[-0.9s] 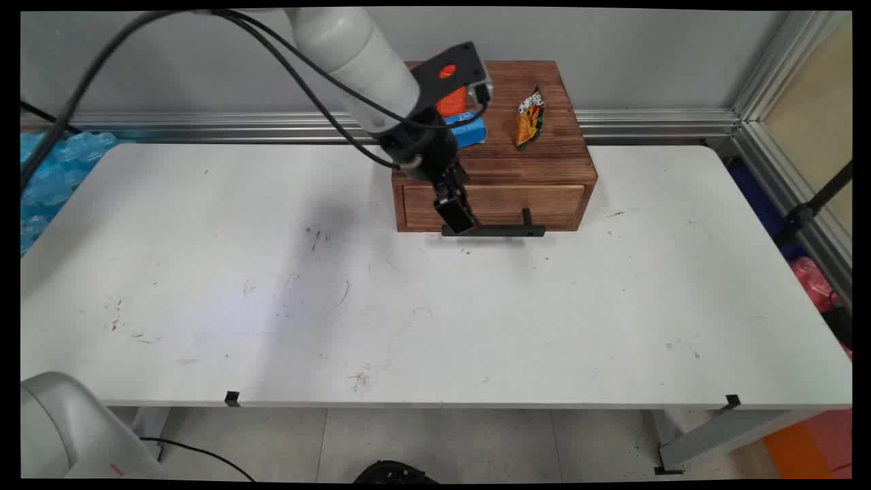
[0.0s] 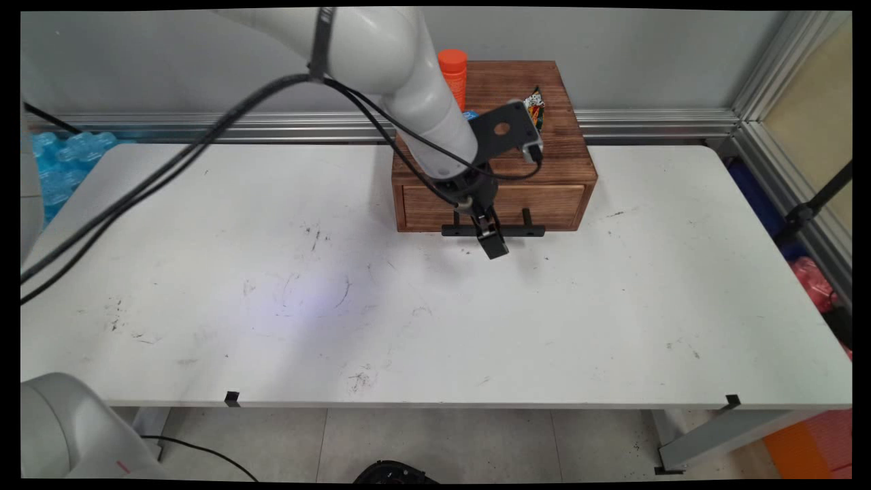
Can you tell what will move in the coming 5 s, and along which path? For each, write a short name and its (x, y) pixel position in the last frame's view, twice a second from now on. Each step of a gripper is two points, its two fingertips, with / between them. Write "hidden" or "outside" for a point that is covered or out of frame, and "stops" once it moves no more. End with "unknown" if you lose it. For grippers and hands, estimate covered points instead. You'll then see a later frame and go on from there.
wooden drawer with black handle: (486, 158) (486, 158) (486, 158) (486, 161) (487, 172) (489, 184) (492, 198) (493, 209) (496, 222) (497, 234) (499, 247)
black two-finger gripper: (499, 256)/(482, 215) (505, 269)/(487, 225) (506, 277)/(489, 231) (505, 285)/(488, 235) (500, 301)/(486, 249) (498, 322)/(485, 267) (498, 346)/(486, 288) (500, 368)/(487, 305) (501, 392)/(489, 325) (501, 415)/(490, 345) (501, 439)/(490, 365)

